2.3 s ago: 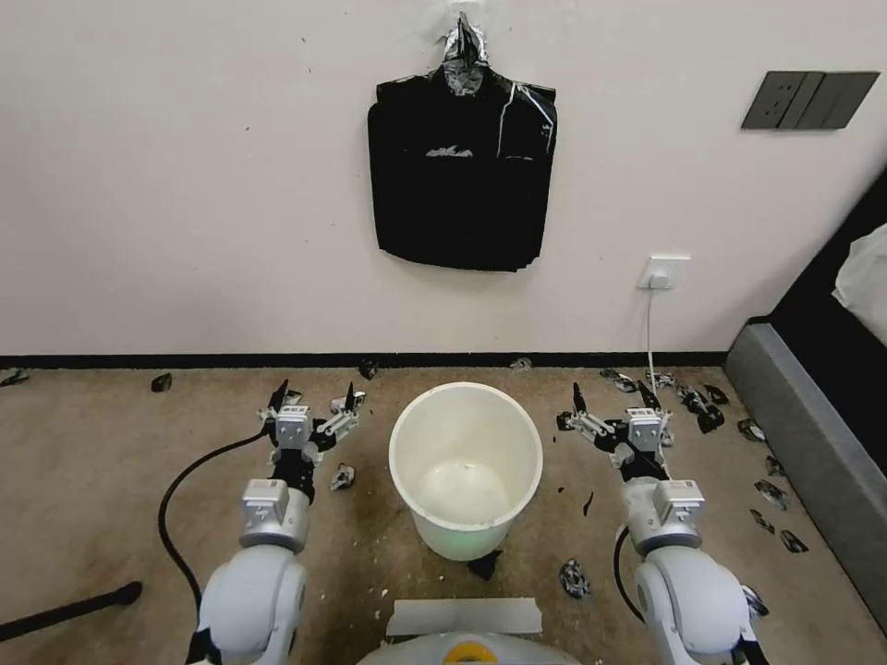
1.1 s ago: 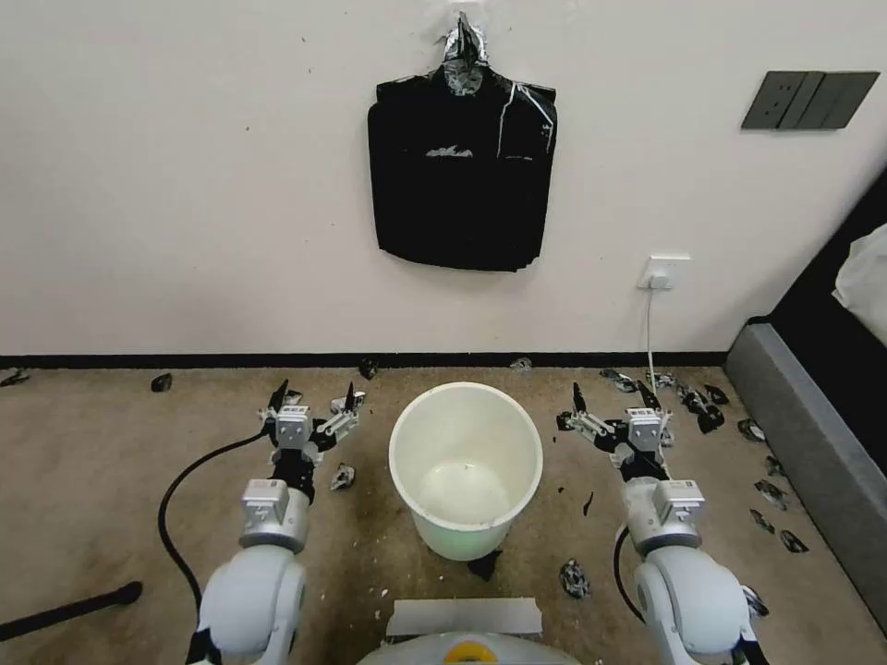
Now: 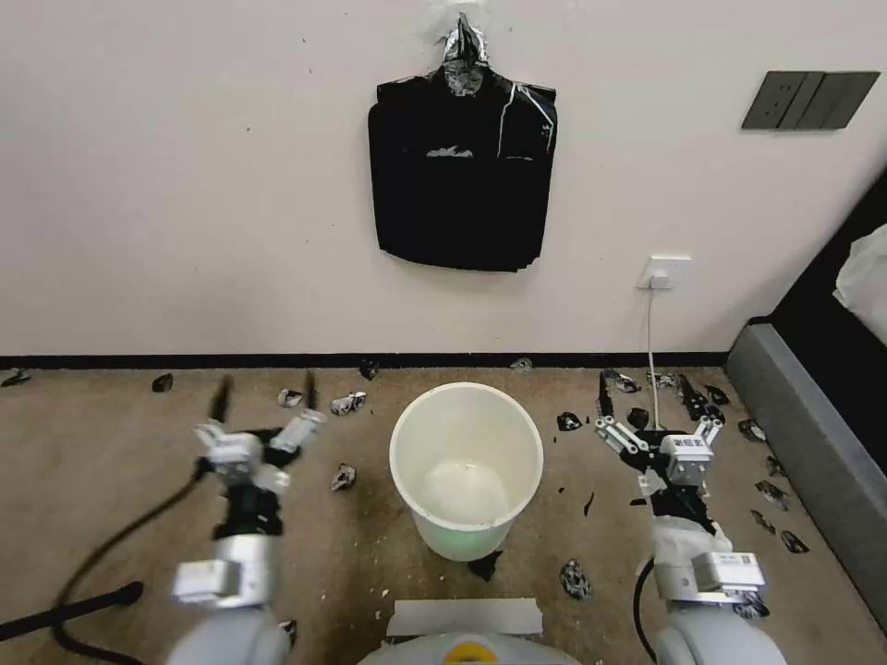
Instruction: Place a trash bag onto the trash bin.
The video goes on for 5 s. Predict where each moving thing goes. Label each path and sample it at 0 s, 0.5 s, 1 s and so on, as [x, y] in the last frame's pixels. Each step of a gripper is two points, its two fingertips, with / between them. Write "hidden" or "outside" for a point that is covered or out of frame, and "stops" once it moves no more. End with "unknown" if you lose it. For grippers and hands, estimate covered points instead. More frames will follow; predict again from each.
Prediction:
robot's left gripper: [235, 381]/[314, 374] [257, 390]/[333, 387] [280, 396]/[353, 398] [268, 392]/[344, 394] [253, 390]/[331, 391] [243, 390]/[321, 388] [233, 390]/[312, 386] stops
robot's right gripper: [682, 380]/[603, 379] [659, 384]/[585, 384] [626, 278]/[566, 279] [539, 168]/[487, 162] [502, 107]/[455, 87] [494, 86]/[452, 58] [464, 73]/[422, 49] [469, 68]/[436, 33] [463, 65]/[443, 40] [456, 51]/[453, 47] [443, 71]/[442, 71]

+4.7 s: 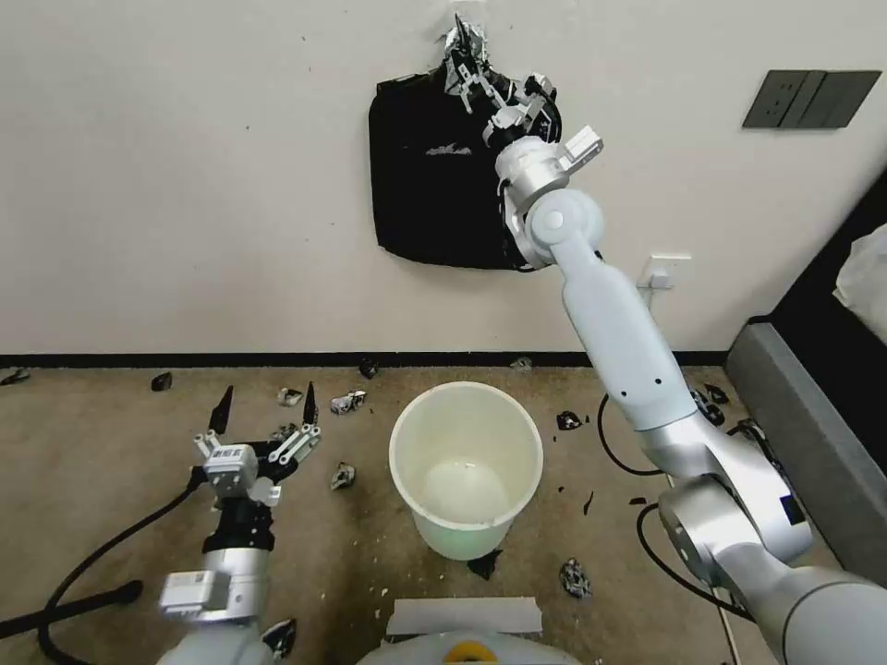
robot's left gripper: [235, 393]/[312, 388] [235, 393]/[313, 388] [243, 391]/[320, 385] [244, 389]/[323, 384] [256, 379]/[335, 376] [270, 349]/[351, 357] [285, 328]/[364, 341] [327, 212]/[401, 244] [382, 199]/[441, 242] [376, 195]/[427, 236] [394, 193]/[413, 208]
robot's right gripper: [455, 52]/[455, 51] [433, 104]/[432, 104] [433, 188]/[433, 188] [419, 249]/[419, 249] [423, 295]/[423, 295] [425, 323]/[425, 323] [414, 329]/[414, 329] [403, 303]/[403, 303] [413, 292]/[413, 292] [414, 292]/[414, 292] [419, 284]/[419, 284]

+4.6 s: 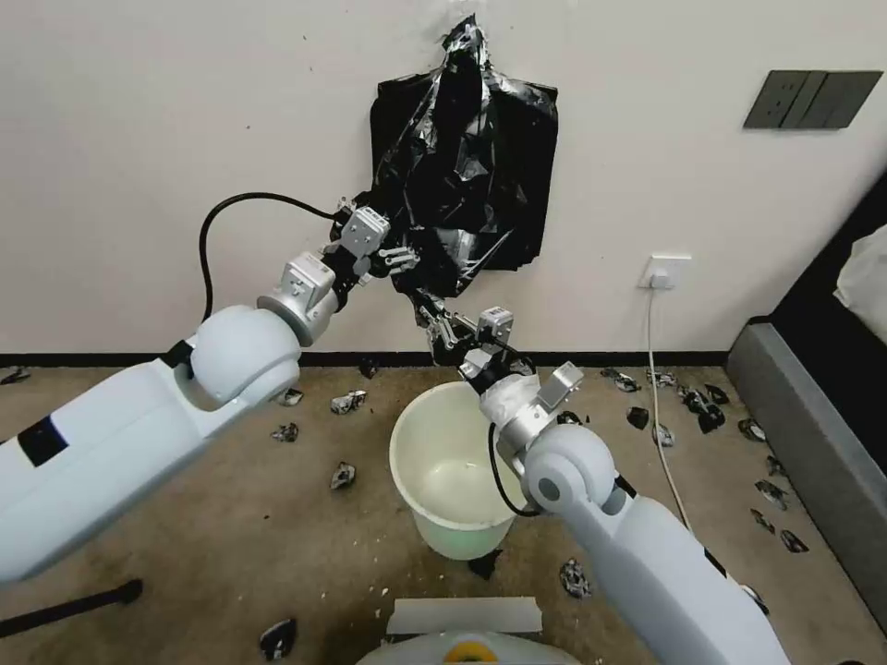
black trash bag: [455, 177] [455, 178] [456, 179] [456, 180] [457, 181] [457, 182] [457, 195] [456, 227] [455, 258] [461, 295] [472, 337]
robot's left gripper: [378, 194]/[424, 231] [397, 188]/[410, 198] [404, 186]/[404, 186] [408, 185]/[408, 185] [411, 185]/[411, 185] [419, 183]/[419, 183] [417, 179]/[417, 179] [391, 193]/[391, 194] [378, 248]/[378, 249] [394, 270]/[394, 270] [416, 303]/[417, 304]
robot's right gripper: [416, 290]/[416, 290] [421, 283]/[420, 283] [437, 284]/[434, 285] [543, 262]/[503, 271] [512, 201]/[444, 239] [509, 196]/[458, 230] [507, 204]/[493, 214] [504, 195]/[503, 195] [493, 270]/[493, 270] [522, 297]/[521, 297] [551, 341]/[550, 341]

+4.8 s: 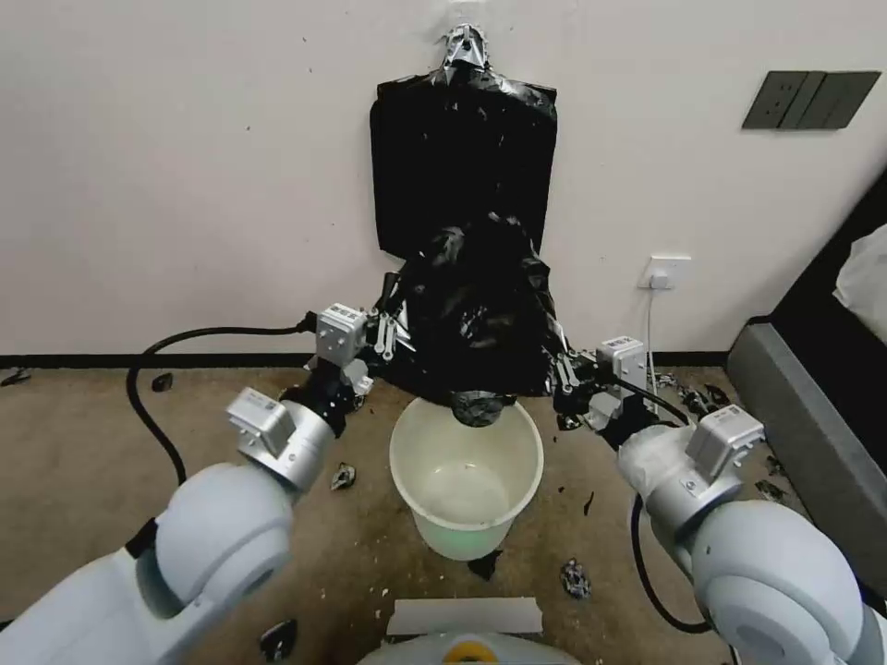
black trash bag: [470, 321] [476, 361] [483, 400] [481, 427] [467, 436] [478, 456] [471, 482] [468, 486] [467, 497] stops
robot's left gripper: [408, 288]/[408, 288] [438, 332]/[438, 332] [448, 389]/[448, 389] [417, 419]/[417, 419] [392, 424]/[392, 424] [397, 449]/[398, 449] [386, 480]/[387, 480] [379, 485]/[380, 485] [374, 486]/[375, 486] [366, 479]/[371, 479] [346, 482]/[384, 489]
robot's right gripper: [538, 330]/[537, 330] [557, 377]/[557, 377] [552, 407]/[551, 407] [530, 456]/[530, 456] [520, 475]/[519, 475] [565, 494]/[565, 494] [552, 525]/[552, 524] [545, 517]/[545, 517] [546, 533]/[546, 533] [552, 517]/[547, 516] [578, 541]/[539, 534]

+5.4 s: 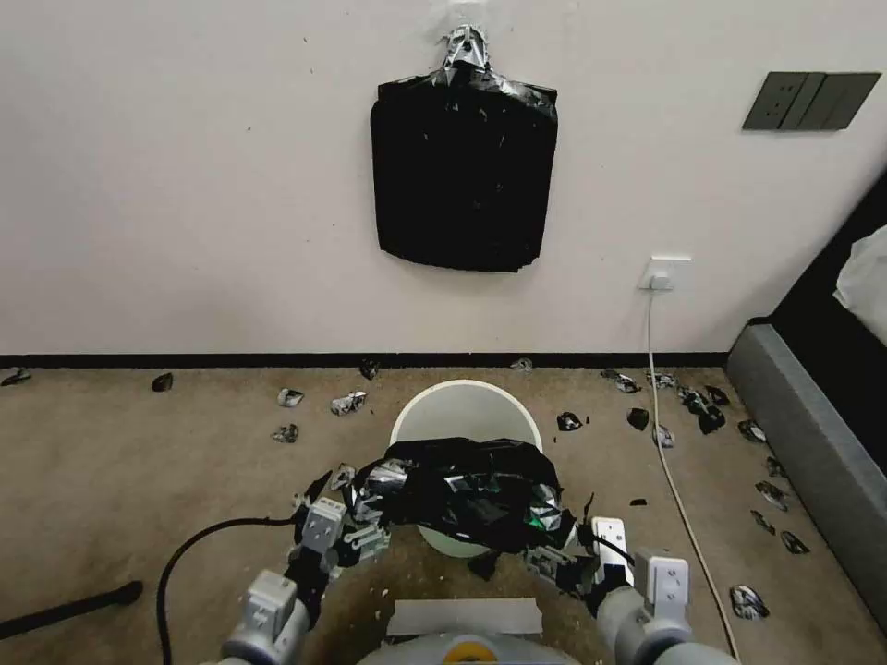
black trash bag: [464, 493] [464, 496] [464, 496] [464, 496] [459, 496] [455, 497] [451, 491] [448, 475] [445, 459] [443, 468] [442, 474]
pale green trash bin: [466, 465] [466, 465] [466, 465] [466, 465] [462, 464] [458, 463] [461, 459] [472, 451] [484, 443] [480, 455] [478, 461]
robot's left gripper: [330, 477]/[391, 501] [302, 459]/[366, 492] [277, 437]/[350, 455] [270, 439]/[346, 456] [267, 439]/[342, 455] [264, 440]/[339, 454] [257, 434]/[334, 444] [260, 423]/[336, 433] [249, 418]/[326, 425] stops
robot's right gripper: [593, 540]/[528, 533] [578, 461]/[516, 476] [545, 368]/[503, 393] [512, 382]/[480, 411] [491, 384]/[471, 403] [481, 397]/[477, 400] [497, 393]/[495, 394] [532, 391]/[529, 390] [549, 430]/[546, 429] [546, 444]/[534, 438] [583, 404]/[538, 394]

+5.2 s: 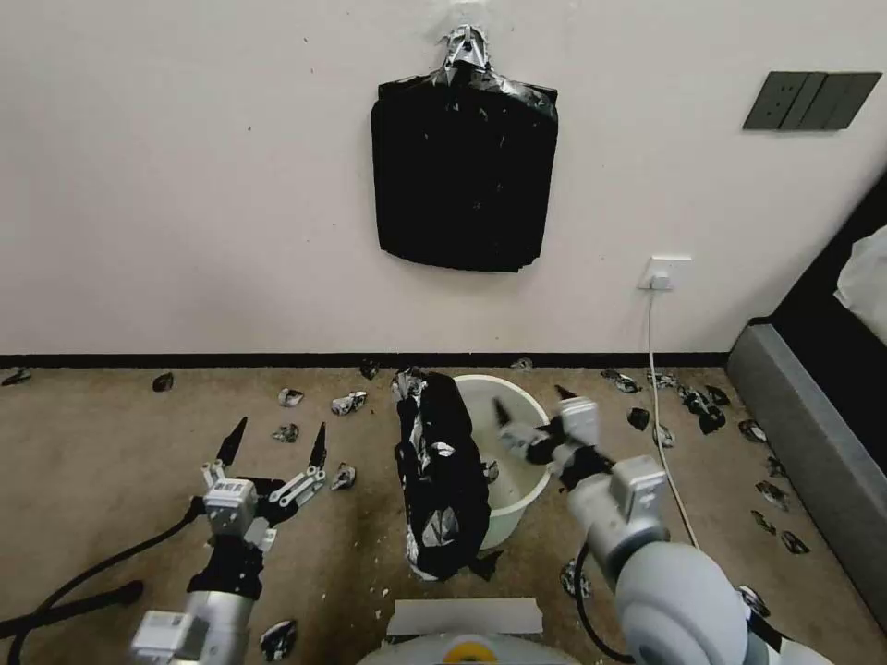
black trash bag: [442, 474] [442, 474] [442, 474] [443, 472] [448, 471] [446, 471] [449, 468] [449, 465] [451, 452] [458, 423] [465, 406]
pale green trash bin: [478, 461] [478, 461] [478, 461] [478, 461] [478, 461] [478, 461] [478, 461] [477, 460] [473, 453] [471, 439] [470, 432]
robot's left gripper: [248, 424]/[324, 428] [244, 427]/[320, 430] [248, 418]/[324, 422] [254, 415]/[329, 419] [327, 417]/[393, 433] [359, 430]/[418, 439] [387, 432]/[437, 436] [403, 438]/[425, 439] [406, 433]/[410, 433] [409, 397]/[412, 398] [415, 388]/[418, 389]
robot's right gripper: [559, 389]/[498, 398] [458, 414]/[403, 459] [444, 421]/[403, 461] [456, 423]/[440, 438] [475, 419]/[475, 419] [462, 423]/[462, 423] [476, 414]/[476, 414] [481, 414]/[481, 414] [488, 407]/[487, 407] [510, 349]/[510, 350] [536, 343]/[536, 343]

